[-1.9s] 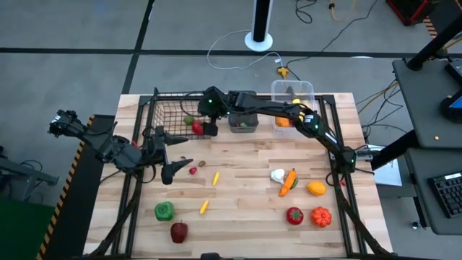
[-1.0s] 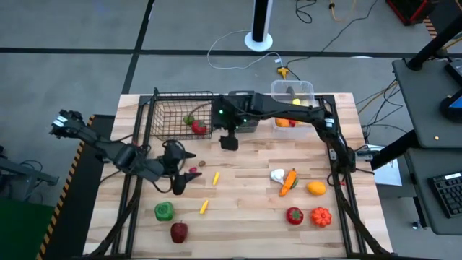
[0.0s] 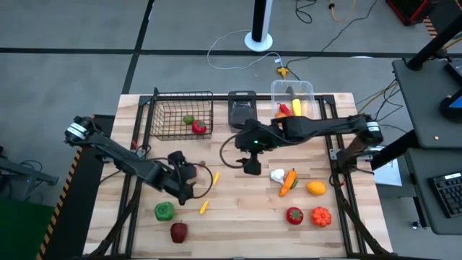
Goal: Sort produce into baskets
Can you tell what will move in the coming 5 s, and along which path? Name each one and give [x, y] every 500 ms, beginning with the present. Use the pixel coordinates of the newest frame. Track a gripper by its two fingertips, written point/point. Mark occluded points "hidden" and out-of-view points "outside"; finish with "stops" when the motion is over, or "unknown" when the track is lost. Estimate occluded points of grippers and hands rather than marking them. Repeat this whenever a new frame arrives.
small red radish: hidden hidden hidden hidden [193, 170] [193, 170] [194, 170] [205, 176] [211, 172] [212, 168] [212, 168]
robot's left gripper: [191, 165]/[196, 181] [191, 162]/[195, 177] [190, 161]/[196, 175] [190, 162]/[195, 174] [191, 165]/[195, 174] [192, 167]/[194, 172] [194, 169]/[195, 173] [205, 174]/[206, 179] [211, 171]/[211, 176] [211, 166]/[212, 171] [212, 166]/[212, 171]
robot's right gripper: [238, 160]/[238, 143] [244, 159]/[246, 143] [242, 159]/[243, 143] [242, 158]/[244, 142] [242, 158]/[244, 142] [242, 158]/[244, 142] [241, 161]/[243, 144] [232, 175]/[232, 156] [227, 184]/[227, 165] [214, 179]/[216, 161] [211, 177]/[213, 162]

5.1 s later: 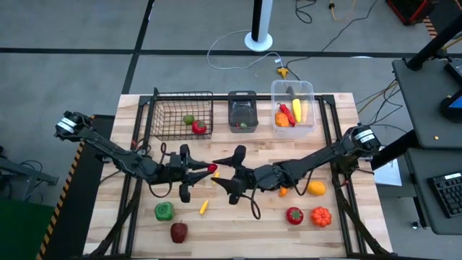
small red radish: [212, 168] [212, 167] [214, 167] [213, 167] [218, 149] hidden hidden hidden hidden [251, 110] hidden
robot's left gripper: [212, 166]/[212, 171] [212, 167]/[212, 171] [213, 166]/[213, 171] [212, 165]/[213, 172] [204, 158]/[206, 171] [203, 160]/[204, 172] [203, 160]/[205, 173] [203, 160]/[205, 172] [202, 160]/[204, 173] [202, 162]/[204, 174] [209, 169]/[213, 180]
robot's right gripper: [211, 176]/[213, 162] [211, 172]/[212, 161] [211, 171]/[212, 162] [211, 170]/[212, 163] [215, 156]/[218, 149] [225, 124]/[229, 118] [241, 102]/[246, 99] [240, 106]/[244, 102] [237, 104]/[243, 98] [233, 107]/[239, 100] [237, 119]/[241, 110]

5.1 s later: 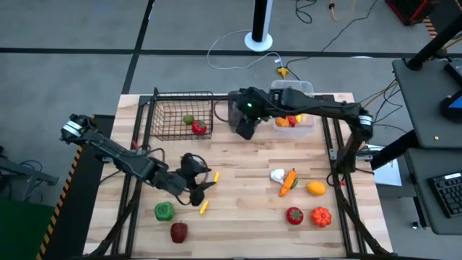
yellow baby corn: [216, 178] [216, 178] hidden hidden hidden hidden [216, 168] [220, 170] [221, 170] [221, 170] [230, 154]
robot's left gripper: [212, 171]/[215, 182] [213, 173]/[219, 183] [213, 170]/[219, 179] [212, 170]/[218, 179] [215, 174]/[216, 176] [218, 173]/[219, 174] [217, 170]/[217, 170] [223, 171]/[223, 172] [222, 172]/[222, 173] [222, 170]/[222, 172] [214, 162]/[215, 174]
robot's right gripper: [240, 122]/[244, 113] [252, 128]/[257, 119] [250, 128]/[254, 120] [249, 128]/[254, 120] [249, 130]/[254, 121] [244, 147]/[248, 138] [232, 170]/[233, 159] [216, 180]/[217, 169] [215, 179]/[215, 169] [215, 174]/[215, 174] [223, 161]/[223, 161]

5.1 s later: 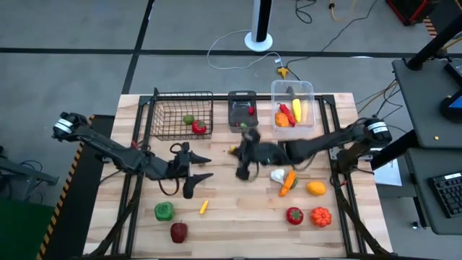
yellow baby corn: [232, 149] hidden hidden hidden hidden hidden hidden hidden hidden [238, 116] [238, 116]
robot's left gripper: [211, 162]/[213, 174] [209, 163]/[210, 174] [204, 164]/[206, 174] [203, 163]/[206, 174] [203, 171]/[205, 181] [193, 190]/[194, 199] [162, 198]/[165, 208] [163, 200]/[164, 210] [162, 204]/[163, 214] [162, 205]/[162, 214] [162, 209]/[162, 210]
robot's right gripper: [229, 150]/[229, 150] [243, 117]/[243, 116] [244, 109]/[244, 109] [243, 110]/[246, 107] [240, 117]/[243, 113] [236, 127]/[239, 122] [235, 130]/[238, 125] [234, 134]/[237, 128] stops

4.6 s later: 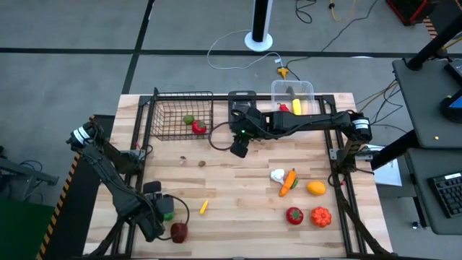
green bell pepper: [165, 211] [164, 209] [163, 208] [162, 209] [162, 209] [163, 209] [163, 210] [165, 211] [177, 198] [195, 175] [214, 159]
robot's left gripper: [162, 205]/[162, 214] [162, 209]/[162, 209] [160, 209]/[160, 210] [157, 207]/[157, 217] [158, 205]/[158, 213] [158, 205]/[159, 212] [158, 207]/[158, 211] [158, 210]/[158, 211] [169, 200]/[169, 200] [188, 175]/[188, 175] [205, 157]/[205, 157]
robot's right gripper: [234, 136]/[237, 130] [234, 136]/[237, 130] [234, 136]/[237, 130] [234, 137]/[237, 131] [234, 137]/[237, 131] [234, 137]/[237, 131] [234, 137]/[237, 131] [234, 138]/[236, 131] [223, 156]/[224, 149] [234, 155]/[236, 148] [260, 140]/[263, 134]

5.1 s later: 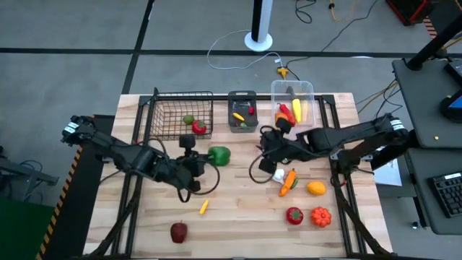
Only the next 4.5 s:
green bell pepper: [219, 156] [224, 168] [225, 167] [226, 166] [224, 168] [221, 172] [217, 176] stops
robot's left gripper: [211, 156]/[211, 156] [217, 166]/[217, 166] [218, 167]/[218, 167] [219, 166]/[219, 166] [219, 165]/[219, 166] [219, 163]/[219, 168] [210, 171]/[210, 176] [204, 172]/[205, 176] stops
robot's right gripper: [257, 145]/[260, 138] [245, 171]/[246, 162] [235, 178]/[236, 158] [230, 176]/[231, 157] [229, 175]/[229, 156] [229, 175]/[230, 156] [230, 184]/[230, 166] [220, 184]/[220, 167] stops

